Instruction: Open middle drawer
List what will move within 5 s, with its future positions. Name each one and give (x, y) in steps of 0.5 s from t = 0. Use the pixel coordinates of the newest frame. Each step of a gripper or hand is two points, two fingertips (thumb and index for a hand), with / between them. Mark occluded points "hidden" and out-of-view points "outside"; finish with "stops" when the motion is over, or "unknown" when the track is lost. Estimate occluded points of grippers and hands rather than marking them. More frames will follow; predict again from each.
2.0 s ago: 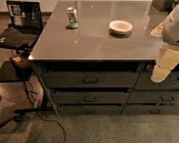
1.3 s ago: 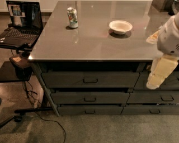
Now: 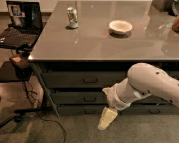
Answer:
robot gripper: (103, 90)/(101, 128) (107, 84)/(102, 120) (110, 78)/(102, 114) (112, 78)/(103, 113) (114, 81)/(105, 113) (111, 88)/(102, 118) (109, 95)/(99, 122) (108, 95)/(98, 121) (108, 94)/(98, 119) (109, 92)/(98, 117) (109, 89)/(97, 113)

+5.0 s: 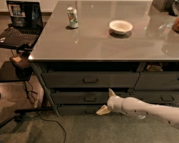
black VR controller: hidden (7, 117) hidden hidden hidden hidden hidden (1, 98) hidden hidden hidden
robot gripper: (109, 89)/(97, 113) (110, 88)/(97, 111) (112, 87)/(99, 106) (111, 88)/(98, 106) (107, 88)/(95, 105) (108, 88)/(96, 105) (108, 88)/(96, 104) (106, 88)/(96, 102) (105, 89)/(97, 100) (103, 90)/(97, 100) (102, 90)/(97, 100)
human hand: outside (1, 122)/(14, 125) outside outside outside outside outside (0, 99)/(4, 101) outside outside outside

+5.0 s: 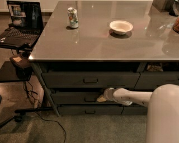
gray drawer with metal handle: (90, 98) (90, 98) (90, 99) (91, 99) (91, 99) (91, 100) (91, 100) (91, 101) stops
robot gripper: (102, 90)/(97, 100) (100, 92)/(97, 101) (100, 93)/(97, 102) (100, 93)/(97, 102) (100, 95)/(97, 104) (100, 96)/(97, 105) (100, 96)/(97, 105) (101, 97)/(98, 107) (101, 98)/(98, 108) (101, 99)/(98, 109) (101, 100)/(98, 110)

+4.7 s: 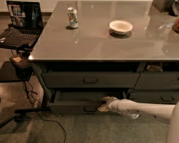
gray drawer with metal handle: (90, 102) (90, 102) (90, 103) (90, 103) (91, 104) (91, 104) (91, 105) (91, 105) (91, 105) stops
robot gripper: (101, 99)/(98, 109) (101, 100)/(98, 110) (101, 102)/(98, 111) (101, 102)/(98, 112) (102, 103)/(98, 113) (102, 104)/(98, 114) (102, 105)/(98, 115) (102, 105)/(98, 116) (103, 106)/(98, 117) (103, 107)/(98, 118) (104, 109)/(99, 120)

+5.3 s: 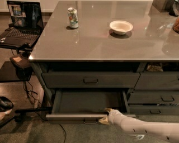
gray drawer with metal handle: (91, 107) (91, 108) (91, 108) (91, 109) (91, 109) (91, 110) (91, 111) (91, 111) stops
black VR controller: (5, 104) hidden hidden (2, 103) hidden hidden (0, 102) hidden hidden hidden hidden
robot gripper: (105, 109)/(99, 121) (105, 111)/(99, 122) (105, 112)/(99, 123) (105, 113)/(99, 124) (105, 113)/(99, 125) (105, 115)/(99, 127) (105, 117)/(99, 128) (105, 118)/(99, 130) (105, 119)/(99, 131) (105, 120)/(99, 132) (105, 121)/(99, 133)
human hand: (1, 109)/(11, 110) outside outside (0, 107)/(6, 108) outside outside outside outside outside outside outside

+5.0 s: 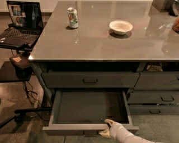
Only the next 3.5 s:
robot gripper: (105, 121)/(99, 133) (105, 122)/(99, 134) (105, 123)/(99, 135) (106, 123)/(100, 136) stops

